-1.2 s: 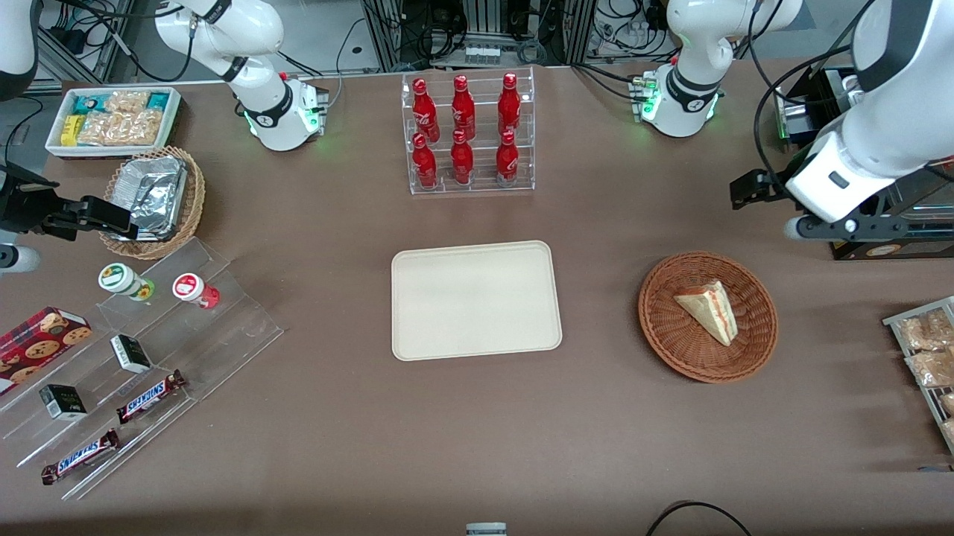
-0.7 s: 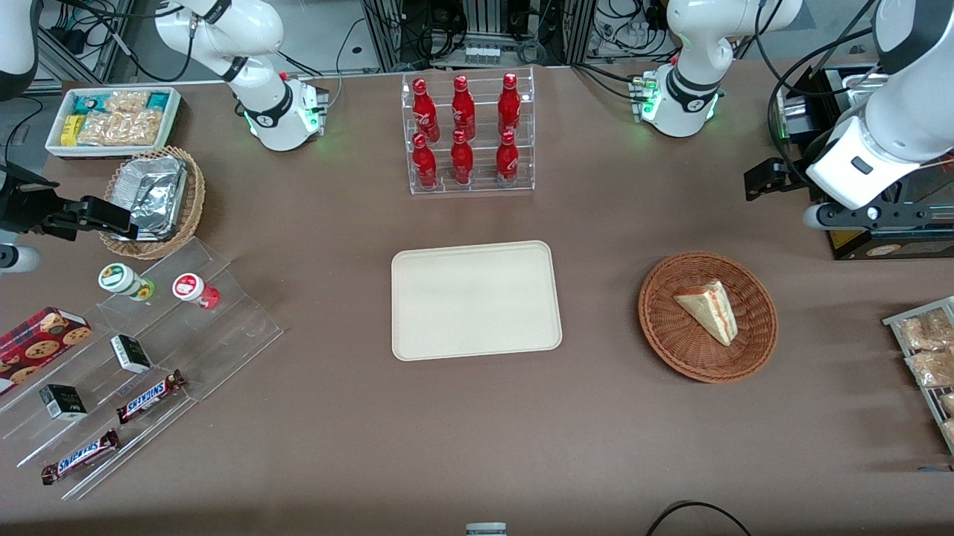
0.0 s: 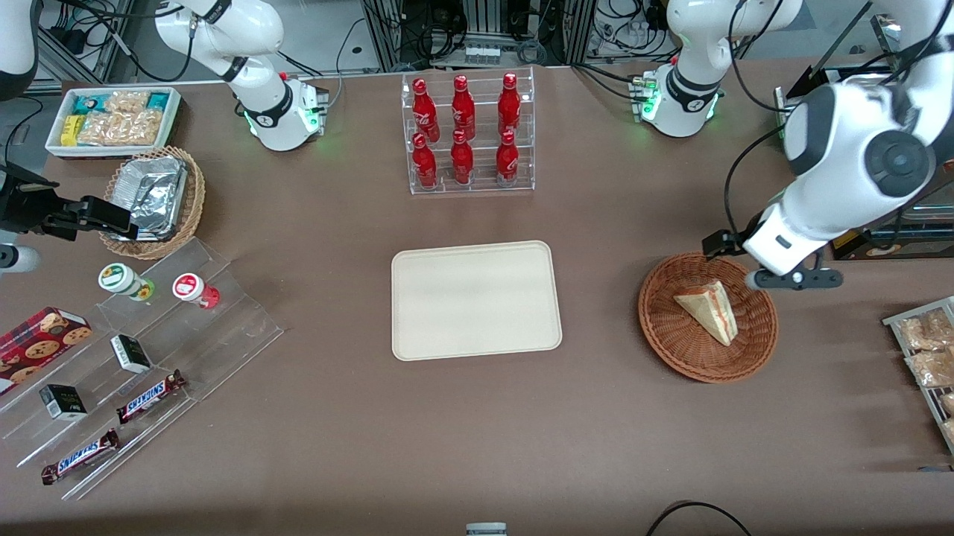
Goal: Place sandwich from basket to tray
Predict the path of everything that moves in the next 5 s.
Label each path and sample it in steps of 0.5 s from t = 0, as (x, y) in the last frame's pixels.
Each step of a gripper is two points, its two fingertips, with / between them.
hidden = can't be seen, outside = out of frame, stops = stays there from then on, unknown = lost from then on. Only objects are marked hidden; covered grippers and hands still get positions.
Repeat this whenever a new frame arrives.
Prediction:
triangular sandwich: (711, 311) (711, 311) (711, 311) (711, 311) (711, 311) (711, 311) (692, 306) (661, 300) (588, 299) (525, 297) (500, 300)
gripper: (710, 256)/(759, 255) (698, 277)/(742, 275) (704, 300)/(736, 277) (701, 304)/(730, 279) (694, 311)/(722, 286) (701, 306)/(718, 291) (711, 288)/(717, 284) (664, 282)/(671, 279) (585, 273)/(592, 272) (516, 272)/(523, 271) (488, 279)/(494, 278)

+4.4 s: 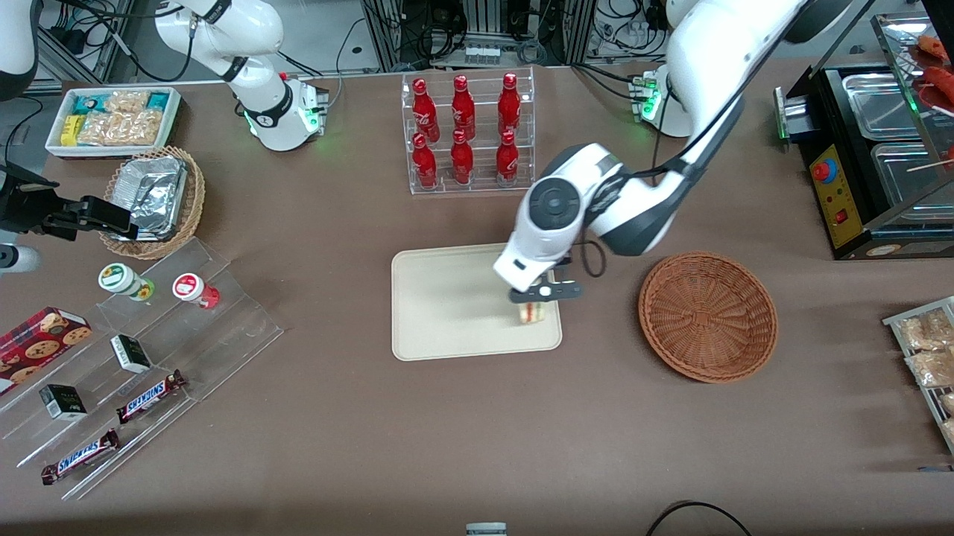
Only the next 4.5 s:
triangular sandwich: (529, 296) (504, 299) (488, 300) stops
gripper: (526, 271)/(533, 270) (489, 278)/(496, 277) (484, 282)/(490, 281) (477, 285)/(495, 282) (468, 290)/(509, 282) (518, 302)/(564, 292) (591, 304)/(640, 299) (625, 297)/(675, 293) (698, 260)/(752, 260) (754, 200)/(812, 199)

